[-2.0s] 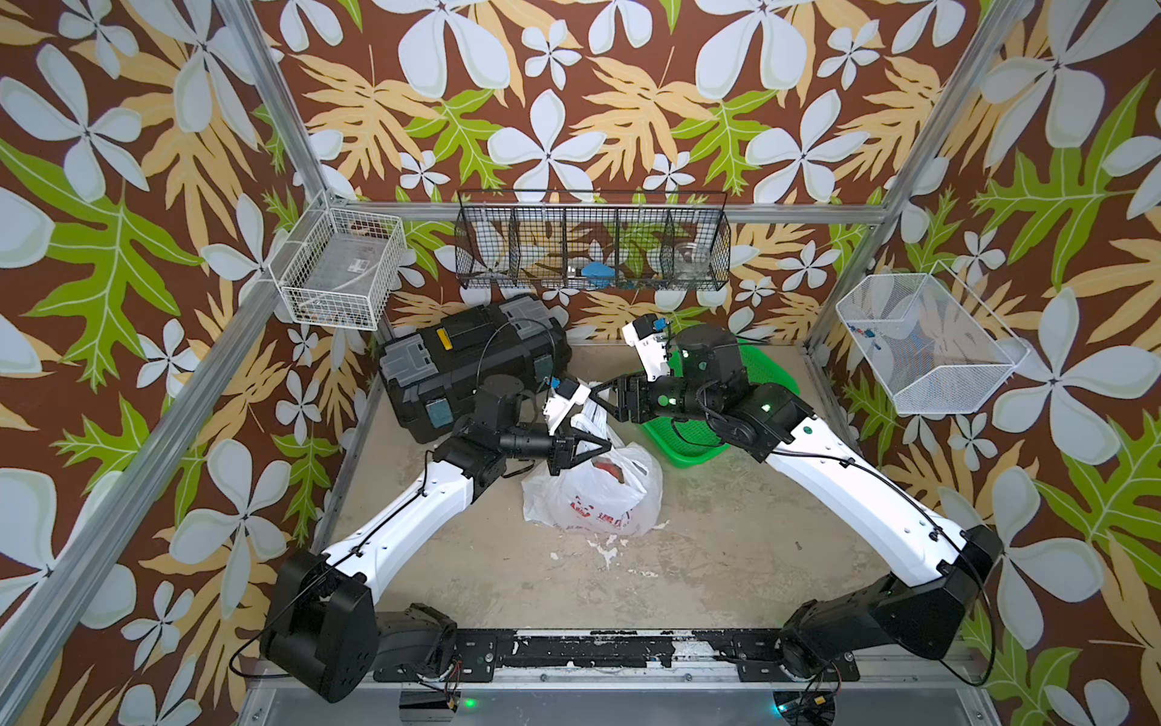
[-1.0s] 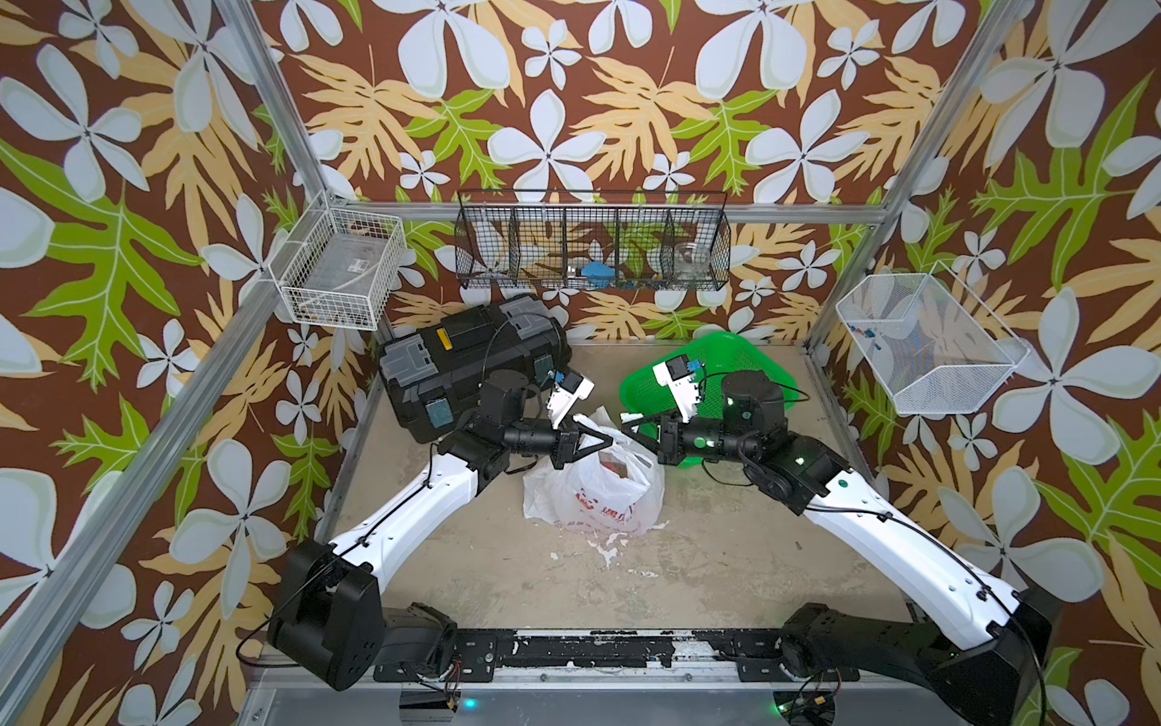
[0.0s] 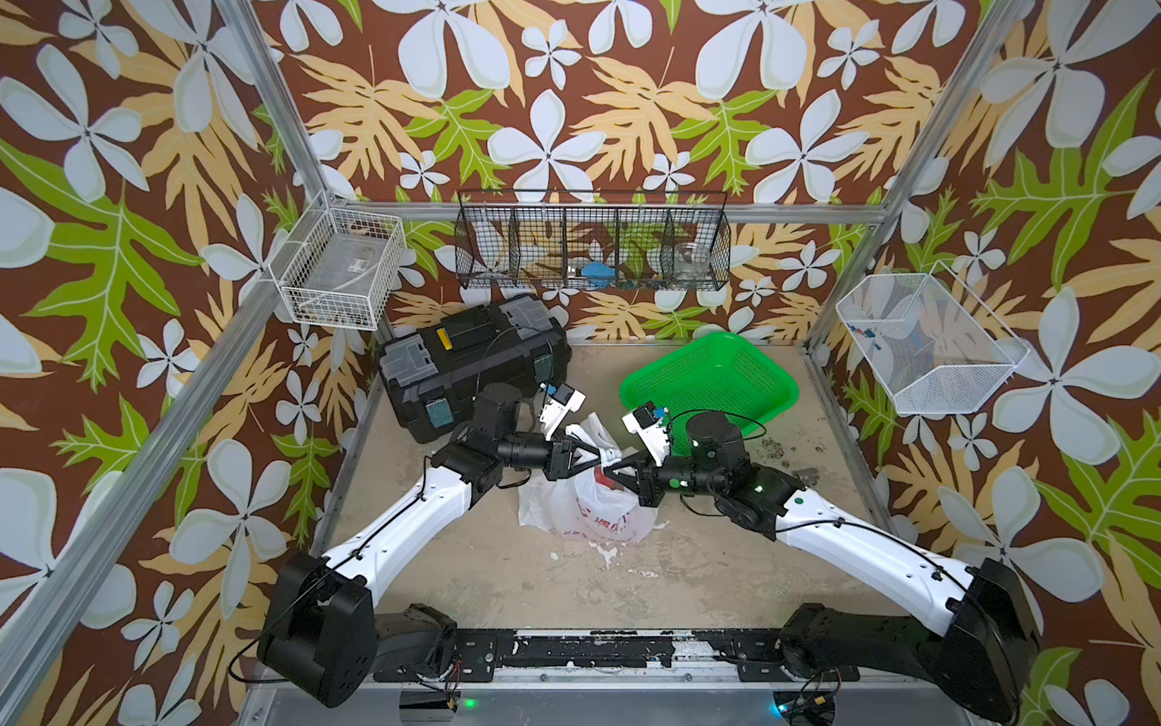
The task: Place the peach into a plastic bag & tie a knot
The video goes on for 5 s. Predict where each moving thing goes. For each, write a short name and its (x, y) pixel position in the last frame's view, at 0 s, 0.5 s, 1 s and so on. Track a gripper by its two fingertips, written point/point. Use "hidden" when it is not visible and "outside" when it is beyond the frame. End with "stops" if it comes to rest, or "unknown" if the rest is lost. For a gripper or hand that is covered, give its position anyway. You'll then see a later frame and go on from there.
robot's left gripper: (602, 453)/(606, 458) (602, 456)/(607, 464) (606, 447)/(610, 452) (604, 456)/(607, 459) (607, 446)/(607, 446) (607, 449)/(607, 450) (607, 451)/(607, 452) (610, 454)/(610, 455) (603, 458)/(606, 463) (603, 472)/(606, 477) (605, 475)/(608, 482)
robot's right gripper: (604, 471)/(605, 471) (607, 469)/(607, 468) (599, 479)/(599, 479) (595, 476)/(596, 475) (609, 475)/(616, 462) (620, 472)/(633, 448) (609, 476)/(621, 450) (600, 461)/(608, 444) (608, 447)/(609, 446) stops

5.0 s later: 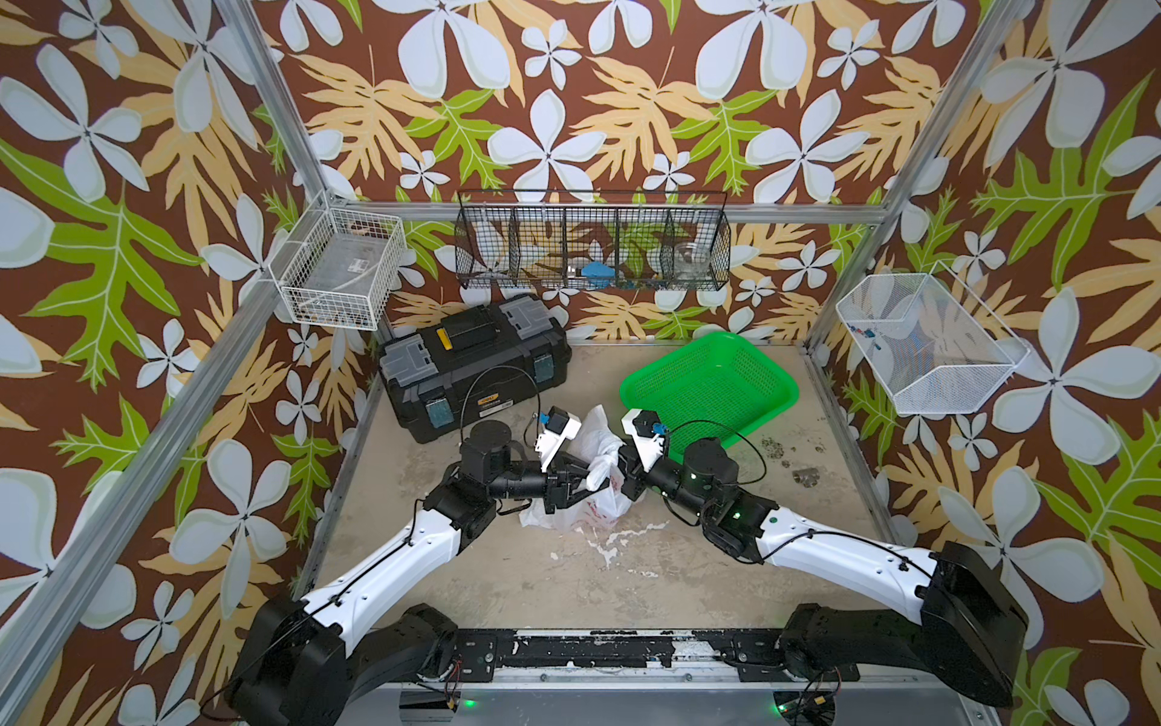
white plastic bag: (584, 477) (583, 490) (592, 494) (609, 497) (604, 502) (595, 498) stops
robot's left gripper: (605, 475)/(608, 482) (566, 439)/(579, 451) (600, 474)/(605, 479) (614, 488)/(614, 488) (614, 493)/(615, 495) (548, 451)/(558, 454) (575, 428)/(578, 431) (590, 440)/(592, 443) (592, 441)/(594, 444) (591, 442)/(591, 442) (585, 432)/(586, 432)
robot's right gripper: (601, 441)/(602, 440) (605, 445)/(606, 444) (599, 435)/(604, 428) (586, 430)/(593, 422) (594, 430)/(596, 426) (600, 432)/(601, 431) (597, 433)/(598, 432) (591, 436)/(592, 435) (588, 433)/(589, 432) (593, 436)/(596, 429) (617, 437)/(626, 428)

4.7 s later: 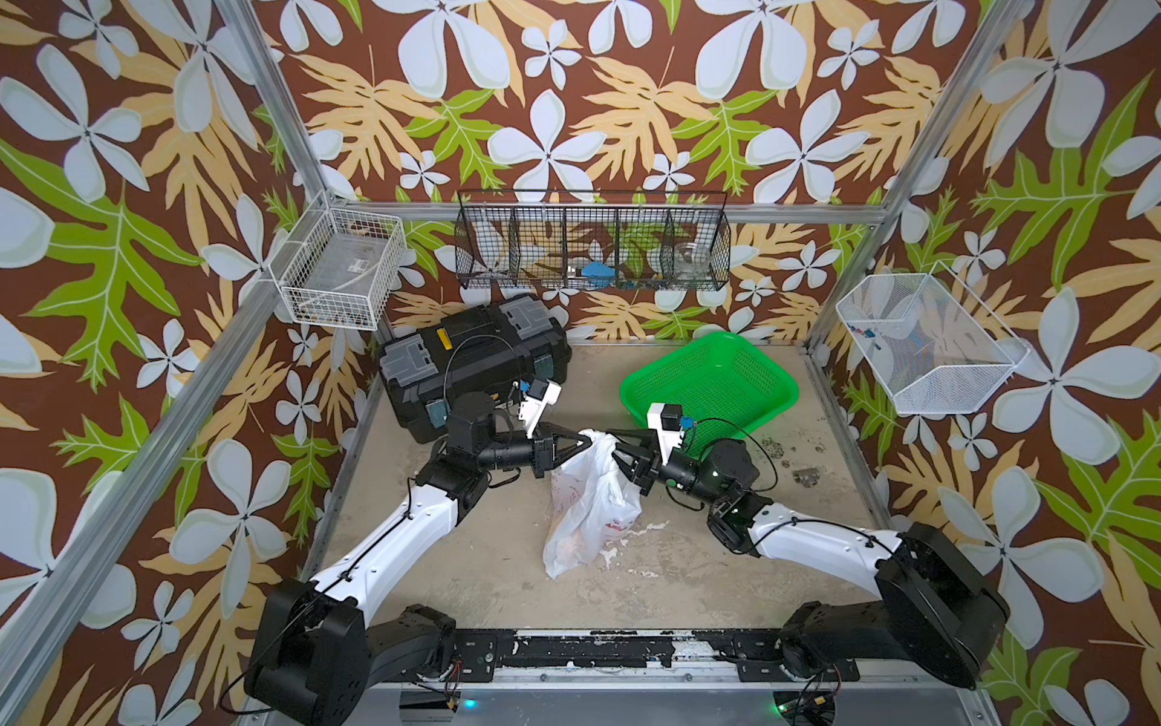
white plastic bag: (591, 503) (590, 495) (590, 494) (590, 494) (593, 497) (617, 479) (595, 479) (475, 454) (479, 449) (484, 436) (484, 436)
robot's left gripper: (591, 441)/(591, 441) (585, 430)/(585, 430) (585, 425)/(586, 425) (585, 426)/(585, 426) (570, 414)/(570, 414) (515, 437)/(515, 437) (492, 411)/(508, 406) (435, 387)/(481, 377) (405, 393)/(460, 389) (388, 460)/(433, 437) (414, 439)/(461, 426)
robot's right gripper: (601, 443)/(606, 433) (629, 440)/(640, 435) (613, 474)/(630, 468) (601, 476)/(612, 472) (634, 469)/(635, 469) (697, 485)/(698, 486) (672, 449)/(687, 452) (725, 399)/(755, 410) (740, 394)/(773, 405) (756, 438)/(804, 450) (752, 438)/(800, 448)

